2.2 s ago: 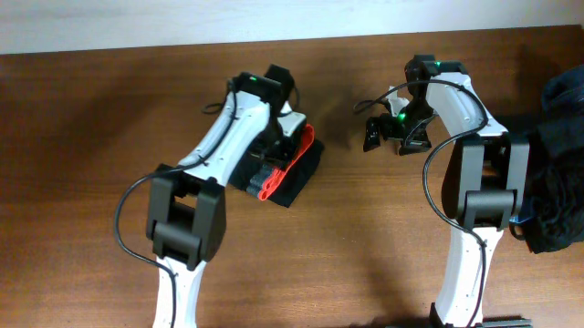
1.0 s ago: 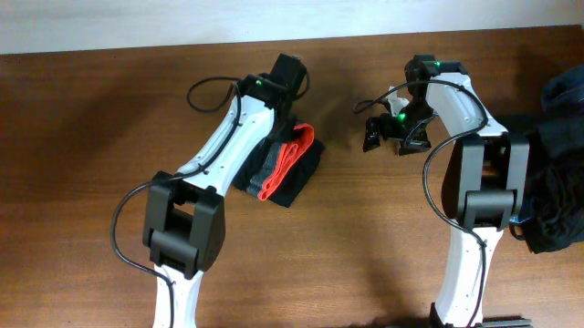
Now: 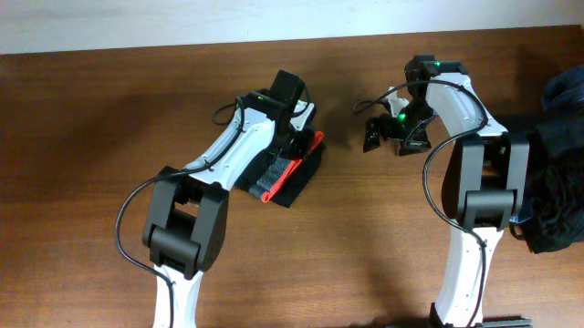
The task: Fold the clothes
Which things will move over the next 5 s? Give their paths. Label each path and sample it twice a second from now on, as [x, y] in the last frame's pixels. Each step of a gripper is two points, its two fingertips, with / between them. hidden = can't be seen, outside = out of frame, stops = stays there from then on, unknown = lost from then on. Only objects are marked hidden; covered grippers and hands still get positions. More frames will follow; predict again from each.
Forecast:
robot's left gripper: [303, 153]/[303, 153] [296, 138]/[296, 138] [283, 145]/[283, 145] [291, 158]/[291, 158] [287, 158]/[296, 160] [270, 124]/[310, 135] [281, 140]/[315, 159] [278, 141]/[315, 160] [276, 147]/[314, 166] [289, 162]/[324, 184] [287, 160]/[322, 180]
robot's right gripper: [364, 150]/[398, 154] [364, 149]/[398, 153] [364, 149]/[398, 153] [364, 149]/[398, 153] [364, 149]/[398, 153] [364, 149]/[398, 153] [369, 150]/[404, 153] [380, 150]/[417, 149] stops

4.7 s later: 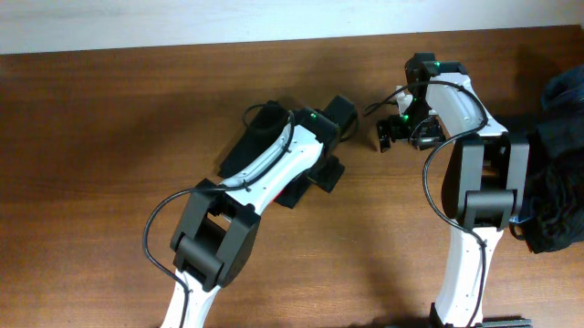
folded black shorts with red waistband: [275, 155] [274, 155] [273, 154] [273, 153] [257, 147] [236, 139] [181, 139] [114, 149] [58, 154] [21, 160] [7, 164]
robot's left gripper: [288, 159]/[324, 180] [286, 163]/[321, 183] [289, 165]/[303, 172] [292, 166]/[298, 169] [291, 161]/[292, 162] [256, 148]/[259, 148] [200, 143]/[203, 143] [134, 152]/[137, 152] [76, 155]/[79, 155] [36, 162]/[40, 162] [23, 170]/[26, 170]

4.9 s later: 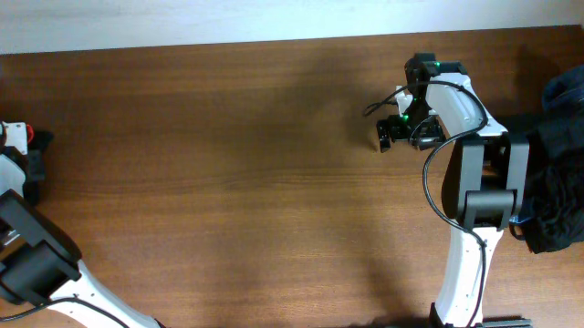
robot's left gripper: [22, 171]/[25, 170] [13, 171]/[41, 165] [3, 172]/[48, 162] outside/[29, 130] outside [28, 155]/[28, 155] [7, 108]/[10, 106] [15, 60]/[38, 44] [34, 56]/[67, 35] stops

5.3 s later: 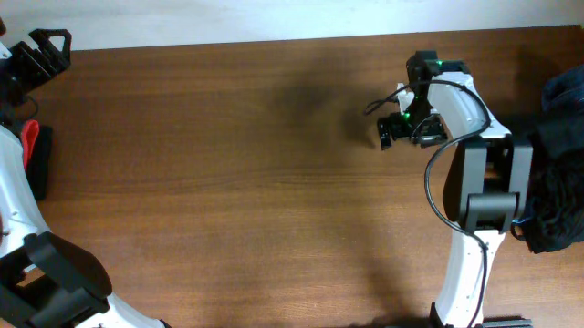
robot's left gripper: [35, 57]/[67, 35] [35, 57]/[68, 35] [36, 58]/[68, 36] [36, 58]/[68, 36] [35, 58]/[68, 36] [30, 53]/[64, 32] [19, 107]/[26, 102] [17, 148]/[17, 148] outside [4, 165]/[5, 164] outside/[2, 153]
robot's right gripper: [383, 146]/[421, 144] [392, 121]/[433, 119] stops

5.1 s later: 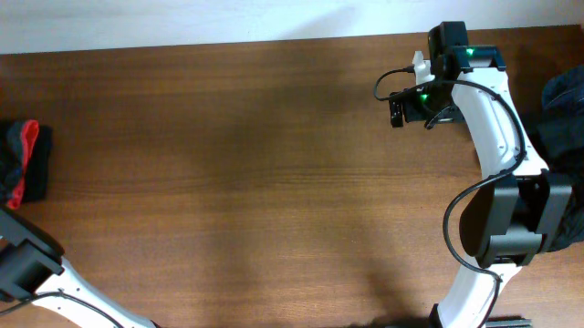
folded black shorts with red waistband: [9, 160] [15, 159] [25, 156] [35, 152] stops
robot's left gripper: [4, 160]/[9, 157] [18, 157]/[23, 154] [38, 149]/[42, 147] [44, 151]/[48, 149] [44, 151]/[48, 150] [27, 138]/[31, 137] [51, 117]/[51, 117] [57, 116]/[58, 116] [123, 95]/[137, 90] [166, 86]/[200, 78] [167, 86]/[201, 78]

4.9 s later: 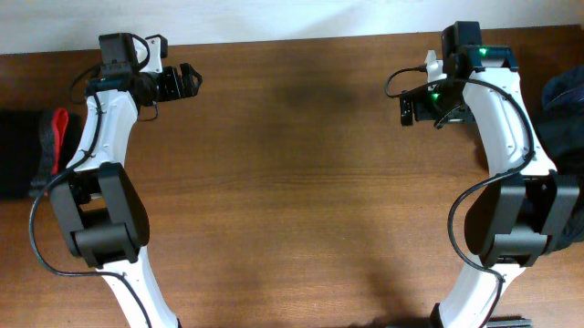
robot's right gripper: [401, 120]/[443, 119] [401, 120]/[443, 119] [403, 118]/[445, 117] [415, 101]/[461, 100] [463, 101]/[511, 108] [483, 104]/[532, 114] [483, 104]/[532, 114] [484, 90]/[539, 98] [403, 100]/[462, 85] [401, 106]/[462, 88] [402, 107]/[463, 88]

